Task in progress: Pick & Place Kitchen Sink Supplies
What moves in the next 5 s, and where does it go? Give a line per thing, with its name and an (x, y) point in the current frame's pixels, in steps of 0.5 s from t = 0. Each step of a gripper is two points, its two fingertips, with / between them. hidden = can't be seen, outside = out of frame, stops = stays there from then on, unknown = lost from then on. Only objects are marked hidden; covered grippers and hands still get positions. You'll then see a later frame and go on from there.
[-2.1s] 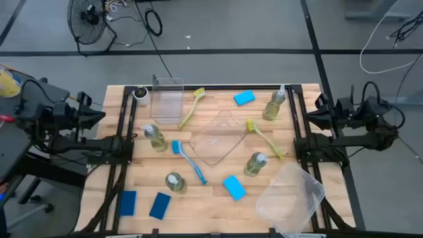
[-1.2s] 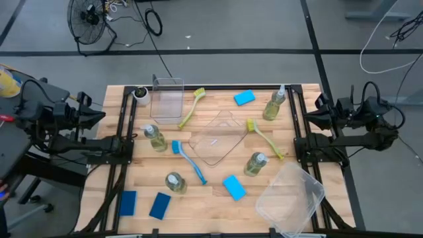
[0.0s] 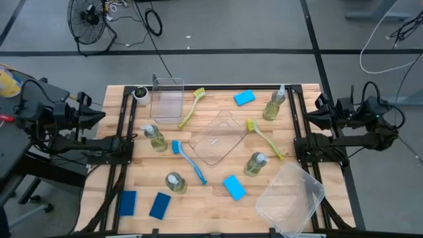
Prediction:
robot's right gripper: (303, 117)/(302, 116) (303, 117)/(302, 116) (303, 117)/(302, 116) (303, 117)/(302, 116) (303, 117)/(302, 116) (303, 117)/(302, 116) (303, 117)/(303, 116) (303, 117)/(302, 116) (287, 124)/(287, 123) (277, 115)/(278, 114) (278, 105)/(279, 103)

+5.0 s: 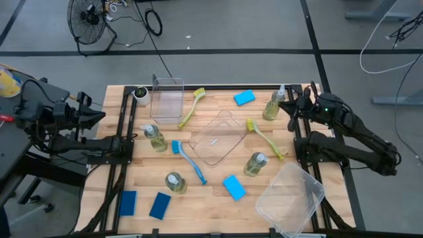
robot's right gripper: (278, 105)/(279, 103) (284, 96)/(289, 91) (283, 94)/(292, 87) (279, 95)/(288, 88) (275, 95)/(285, 88) (275, 93)/(284, 86) (272, 93)/(281, 86) (270, 94)/(278, 87) (272, 92)/(277, 88) stops

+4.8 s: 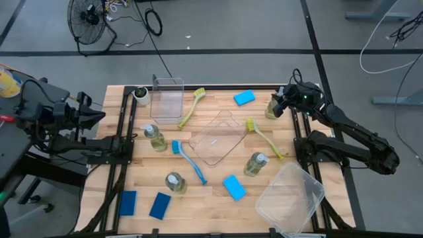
green soap pump bottle: (275, 104) (266, 105) (257, 106) (249, 110) (241, 116) (232, 120) (228, 118) stops
robot's right gripper: (272, 94)/(275, 91) (270, 84)/(272, 81) (256, 90)/(258, 86) (248, 109)/(248, 103) (240, 111)/(240, 106) (226, 115)/(226, 110) (222, 111)/(222, 107) (218, 111)/(219, 106) (220, 113)/(220, 108) (221, 115)/(222, 107) (222, 117)/(224, 105)

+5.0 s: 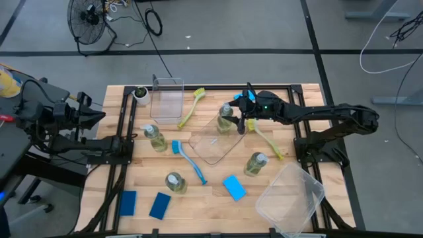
robot's right gripper: (222, 117)/(224, 105) (231, 119)/(233, 106) (247, 133)/(245, 120) (264, 148)/(257, 135) (277, 162)/(266, 150) (276, 166)/(265, 153) (268, 164)/(259, 151) (264, 165)/(256, 152) (260, 165)/(252, 152) (259, 163)/(254, 154) (258, 161)/(255, 157)

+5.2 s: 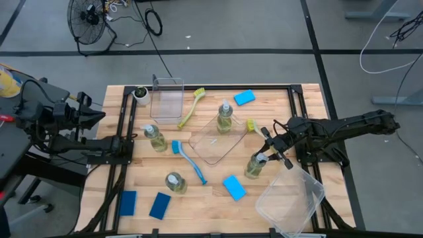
green soap pump bottle: (255, 166) (255, 161) (251, 151) (242, 131) (238, 127) stops
robot's right gripper: (259, 162)/(256, 158) (261, 159)/(258, 155) (257, 143)/(254, 138) (243, 117)/(242, 112) (239, 120)/(239, 116) (239, 123)/(239, 119) (239, 123)/(239, 118) (238, 124)/(238, 118) (238, 126)/(238, 116) (243, 128)/(243, 115) (253, 134)/(251, 121)

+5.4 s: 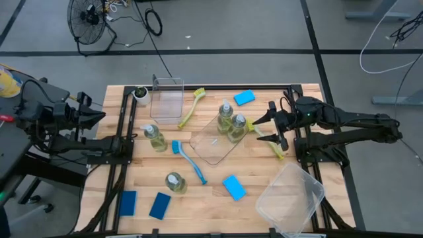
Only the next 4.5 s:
robot's right gripper: (257, 139)/(253, 125) (259, 143)/(257, 130) (263, 125)/(266, 115) (261, 126)/(266, 116) (260, 126)/(265, 117) (260, 125)/(266, 116) (261, 127)/(268, 119) (259, 132)/(265, 124) (260, 137)/(266, 130) (258, 138)/(264, 131)

